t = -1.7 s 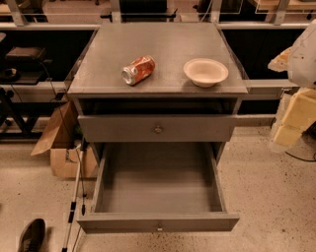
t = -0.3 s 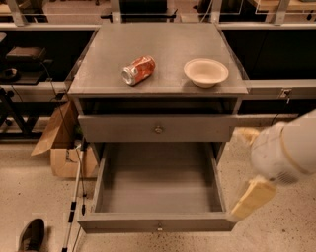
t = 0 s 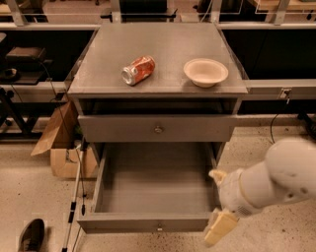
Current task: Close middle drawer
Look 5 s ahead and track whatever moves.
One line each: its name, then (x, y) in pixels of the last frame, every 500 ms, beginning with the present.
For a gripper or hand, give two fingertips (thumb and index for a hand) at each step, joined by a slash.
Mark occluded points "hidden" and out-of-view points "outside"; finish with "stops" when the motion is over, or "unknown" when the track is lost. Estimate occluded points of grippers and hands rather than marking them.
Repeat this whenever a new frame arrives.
robot gripper: (209, 173)/(206, 244) (195, 198)/(189, 249) (186, 221)/(182, 245) (180, 235)/(181, 239) (178, 235)/(179, 238) (178, 233)/(180, 236) (178, 232)/(180, 235) (179, 229)/(178, 235) (182, 225)/(177, 244) (184, 223)/(177, 250) (185, 223)/(178, 250)

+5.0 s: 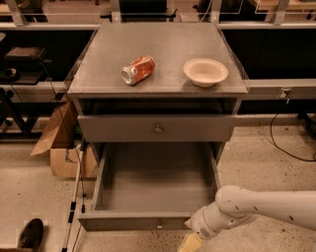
robot gripper: (185, 223)/(178, 250) (184, 225)/(177, 249) (183, 227)/(177, 246) (177, 231)/(178, 234) (177, 230)/(179, 233) (177, 231)/(178, 234) (177, 230)/(178, 234) (178, 230)/(179, 233) (179, 230)/(180, 234) (176, 232)/(177, 236) (173, 235)/(175, 239)

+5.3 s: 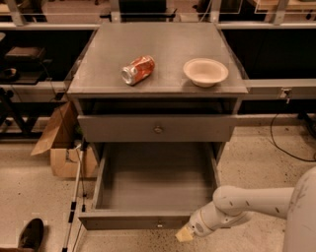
grey drawer with knob: (159, 183) (159, 182) (159, 182) (159, 181) (159, 180) (159, 179) (159, 178) (159, 177) (159, 174) (159, 172) (159, 170)
black VR controller: hidden hidden (5, 250) (3, 245) (1, 238) (3, 225) (9, 214) (16, 202) (21, 198) (26, 195) (31, 193)
robot gripper: (176, 235)/(178, 239) (176, 234)/(177, 238) (176, 233)/(178, 237) (175, 231)/(177, 236) (175, 229)/(177, 234) (174, 227)/(176, 232) (173, 225)/(175, 230) (173, 222)/(175, 226) (172, 217)/(174, 222) (171, 213)/(173, 217) (169, 207)/(171, 212)
human hand: outside outside outside (4, 250)/(25, 240) (2, 245)/(22, 230) (7, 230)/(25, 216) (16, 218)/(34, 205) (26, 206)/(42, 195) (31, 202)/(48, 191) (37, 199)/(53, 188) (42, 196)/(59, 188)

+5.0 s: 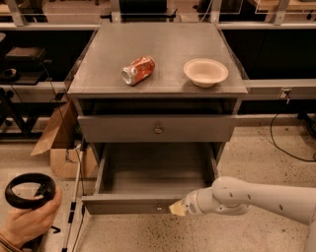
grey drawer with knob: (159, 170) (159, 168) (159, 166) (159, 164) (159, 163) (159, 162) stops
black VR controller: (31, 193) (40, 192) (55, 196) (70, 210) hidden hidden hidden hidden hidden hidden hidden
robot gripper: (169, 207)/(171, 212) (169, 204)/(171, 208) (168, 200)/(170, 205) (169, 197)/(171, 201) (171, 195)/(173, 200) (173, 194)/(175, 199) (173, 194)/(175, 199) (175, 194)/(176, 199) (176, 194)/(178, 199) (177, 194)/(179, 199) (179, 194)/(180, 199)
human hand: (42, 196)/(59, 188) (50, 195)/(66, 185) (64, 200)/(80, 192) (79, 215)/(95, 206) outside outside outside outside outside outside outside

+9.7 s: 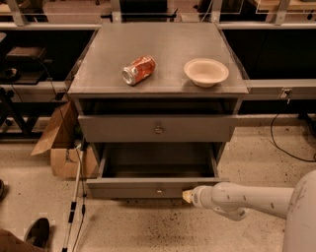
robot gripper: (183, 192)/(184, 197) (183, 192)/(184, 197) (183, 192)/(184, 197) (183, 192)/(184, 197) (184, 192)/(185, 197) (184, 192)/(185, 197) (183, 191)/(184, 196) (182, 191)/(183, 196) (183, 188)/(184, 193) (184, 187)/(185, 193) (184, 186)/(185, 191)

